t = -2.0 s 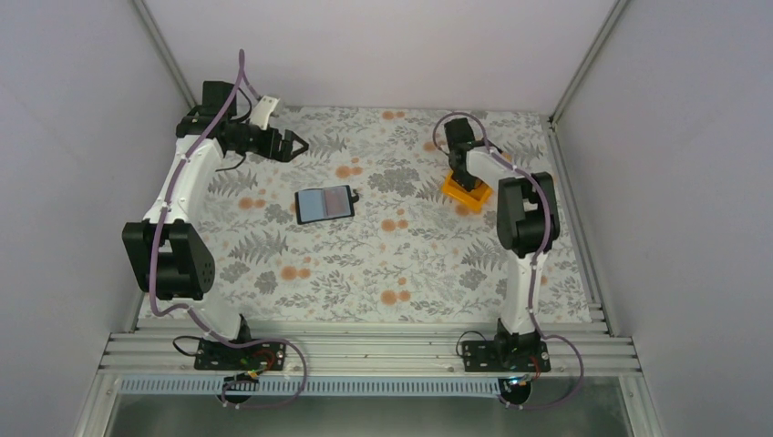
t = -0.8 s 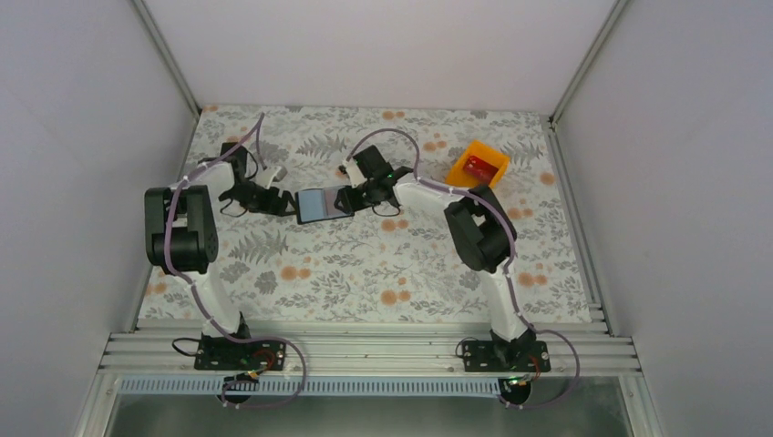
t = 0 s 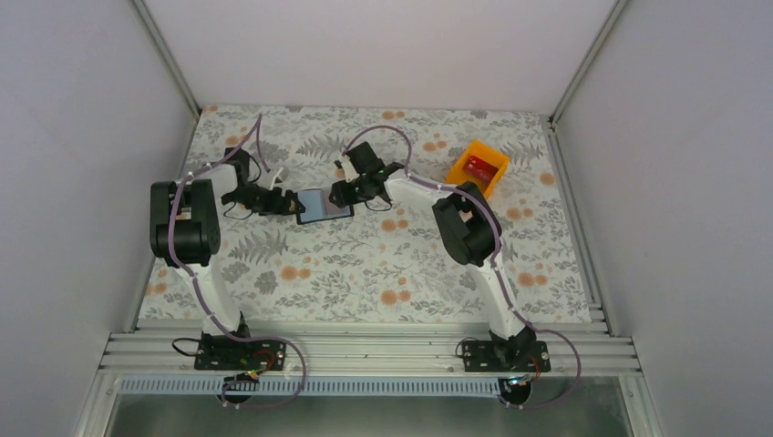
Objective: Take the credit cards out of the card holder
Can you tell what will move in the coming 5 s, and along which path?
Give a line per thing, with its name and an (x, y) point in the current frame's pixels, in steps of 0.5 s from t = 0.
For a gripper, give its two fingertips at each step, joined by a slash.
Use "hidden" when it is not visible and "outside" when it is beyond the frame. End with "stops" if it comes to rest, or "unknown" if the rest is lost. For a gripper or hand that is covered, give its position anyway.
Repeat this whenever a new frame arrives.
black card holder with clear sleeves: (325, 204) (322, 205) (321, 205) (321, 205) (321, 205) (318, 206) (319, 209) (317, 191) (328, 122) (336, 107) (339, 110)
red credit card: (337, 202) (333, 204) (332, 204) (332, 204) (331, 203) (325, 206) (323, 216) (325, 196) (337, 128) (347, 114) (350, 118)
robot's left gripper: (288, 211)/(305, 210) (291, 210)/(307, 209) (291, 210)/(306, 209) (291, 210)/(307, 209) (293, 210)/(308, 209) (294, 210)/(308, 210) (298, 211)/(310, 212) (305, 208)/(306, 209) (310, 110)/(311, 112) stops
robot's right gripper: (330, 200)/(344, 197) (307, 209)/(317, 206) (316, 196)/(329, 192) (323, 202)/(336, 199) (328, 199)/(346, 194) (325, 206)/(335, 203) (305, 206)/(312, 205) (337, 175)/(359, 169) (392, 74)/(434, 43) (368, 132)/(385, 92) (368, 143)/(372, 119)

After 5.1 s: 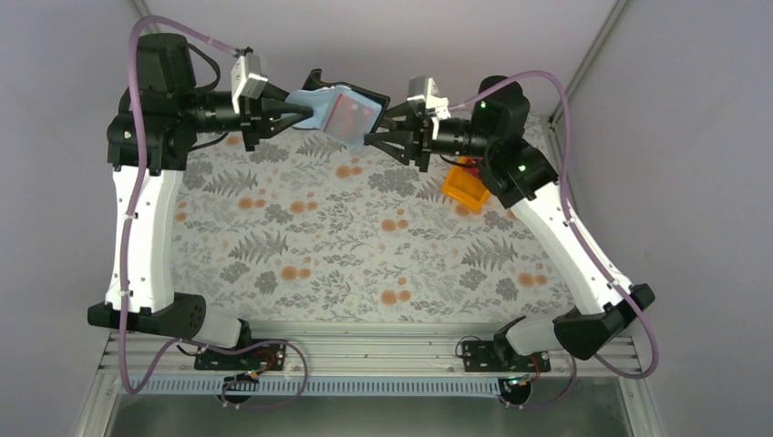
black card holder with clear sleeves: (339, 110) (341, 113) (339, 112) (331, 104) (337, 111) (338, 115) (340, 117) (351, 109) (355, 118) (340, 125) (340, 133)
red credit card: (350, 118) (353, 122) (353, 121) (346, 110) (348, 117) (348, 121) (349, 124) (357, 114) (363, 120) (341, 130) (340, 141)
robot's left gripper: (311, 107)/(312, 111) (319, 113)/(319, 117) (323, 110)/(325, 120) (320, 102)/(329, 122) (330, 125)/(331, 128) (329, 129)/(330, 133) (330, 130)/(331, 138) (262, 89)/(278, 98) (332, 127)/(337, 138) (328, 136)/(332, 143) (330, 143)/(331, 149)
robot's right gripper: (365, 138)/(368, 121) (358, 129)/(360, 121) (345, 125)/(346, 121) (337, 118)/(338, 115) (348, 128)/(350, 122) (354, 141)/(357, 130) (352, 136)/(353, 134) (367, 123)/(369, 122) (365, 145)/(367, 144) (349, 146)/(350, 144) (345, 154)/(346, 152)

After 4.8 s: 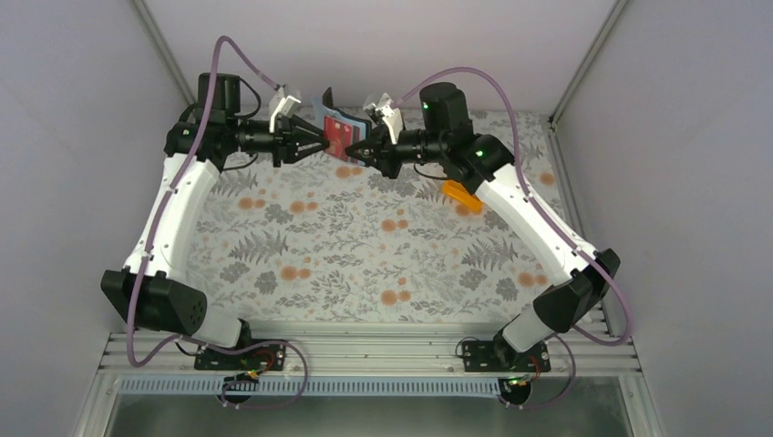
black card holder with clear sleeves: (344, 129) (332, 140) (335, 141) (335, 141) (335, 141) (336, 141) (337, 143) (336, 145) (337, 143) (335, 140) (333, 137)
red credit card: (341, 138) (338, 148) (338, 148) (339, 151) (339, 153) (339, 155) (340, 156) (339, 157) (335, 151) (337, 147) (340, 144)
robot's left gripper: (327, 136)/(329, 143) (329, 154)/(329, 156) (326, 154)/(326, 156) (322, 149)/(322, 152) (319, 143)/(318, 150) (325, 144)/(325, 148) (331, 149)/(330, 159) (327, 158)/(326, 159) (315, 152)/(315, 154) (319, 147)/(319, 148) (328, 144)/(328, 145)
robot's right gripper: (346, 151)/(347, 149) (345, 160)/(347, 154) (357, 161)/(359, 151) (357, 160)/(357, 158) (358, 163)/(358, 161) (358, 164)/(358, 162) (358, 164)/(358, 161) (359, 164)/(359, 162) (364, 163)/(364, 161) (363, 161)/(363, 158) (356, 159)/(355, 150)

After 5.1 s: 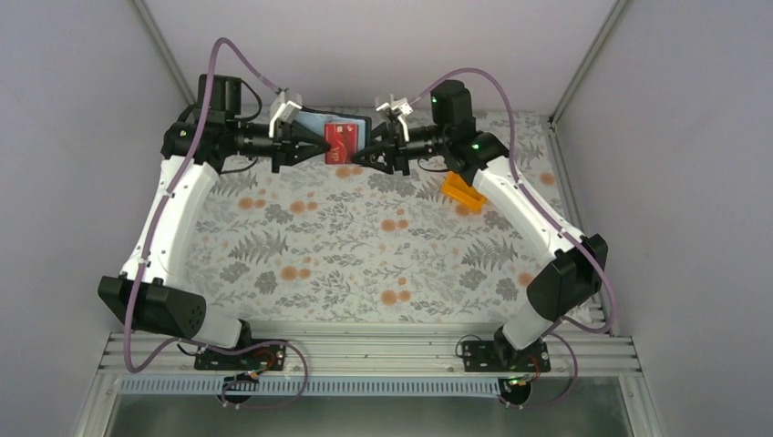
black card holder with clear sleeves: (332, 136) (331, 140) (331, 144) (332, 140) (335, 139) (338, 141) (339, 142) (338, 143) (347, 141) (344, 171) (336, 211)
red credit card: (341, 142) (341, 147) (342, 151) (343, 148) (344, 145) (346, 147) (345, 148) (342, 149) (330, 146) (304, 131) (291, 117)
robot's left gripper: (329, 145)/(329, 146) (329, 148)/(329, 153) (321, 143)/(322, 147) (326, 147)/(326, 152) (329, 145)/(330, 149) (336, 149)/(336, 151) (331, 149)/(331, 150) (329, 152)/(329, 153) (320, 152)/(320, 153) (280, 133)/(280, 134) (283, 126)/(283, 127)
robot's right gripper: (352, 159)/(352, 150) (349, 158)/(349, 156) (351, 163)/(351, 161) (351, 159)/(351, 157) (353, 159)/(353, 157) (354, 160)/(354, 158) (358, 162)/(357, 153) (360, 158)/(360, 156) (370, 155)/(370, 153) (368, 165)/(368, 164) (344, 220)/(346, 220)

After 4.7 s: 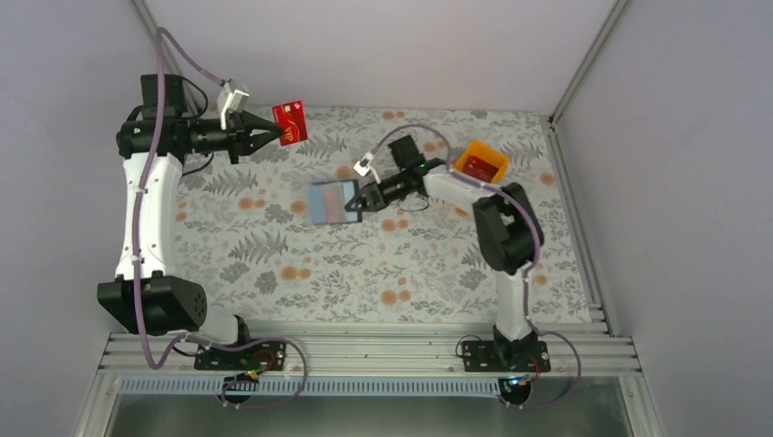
black card holder with clear sleeves: (335, 202) (338, 221) stops
red credit card: (290, 122) (291, 112) (307, 131) (323, 150) (329, 178) (338, 173) (342, 171) (342, 160) (332, 141) (301, 121) hidden
robot's left gripper: (281, 129)/(282, 130) (284, 120)/(284, 121) (316, 143)/(316, 145) (319, 157)/(319, 158) (310, 144)/(313, 175) (316, 149)/(319, 180) (328, 155)/(328, 182) (335, 159)/(336, 161) (322, 130)/(322, 131) (289, 119)/(289, 119) (290, 118)/(290, 117)
robot's right gripper: (346, 209)/(347, 208) (354, 208)/(370, 210) (340, 167)/(348, 133) (327, 162)/(327, 161) (332, 192)/(332, 191) (335, 190)/(335, 189) (342, 180)/(342, 179) (345, 174)/(345, 173) (348, 150)/(363, 120) (302, 153)/(315, 115) (301, 152)/(302, 129)

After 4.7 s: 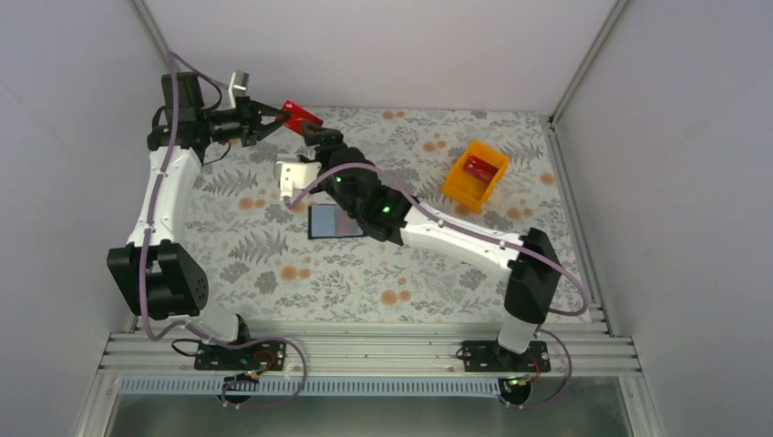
red credit card: (302, 118) hidden hidden hidden hidden hidden hidden (475, 170) (476, 170) (477, 170) hidden
robot's left gripper: (289, 117)/(289, 116) (291, 122)/(291, 121) (288, 129)/(291, 110) (281, 152)/(290, 142) (264, 172)/(290, 178) stops
robot's right gripper: (298, 155)/(303, 124) (305, 131)/(306, 122) (330, 114)/(330, 113) (460, 151)/(461, 150) (486, 150)/(486, 149) (481, 165)/(482, 164) (481, 165)/(482, 163) (478, 167)/(488, 151) (473, 170)/(491, 143) (474, 138)/(484, 136) (457, 179)/(458, 179)

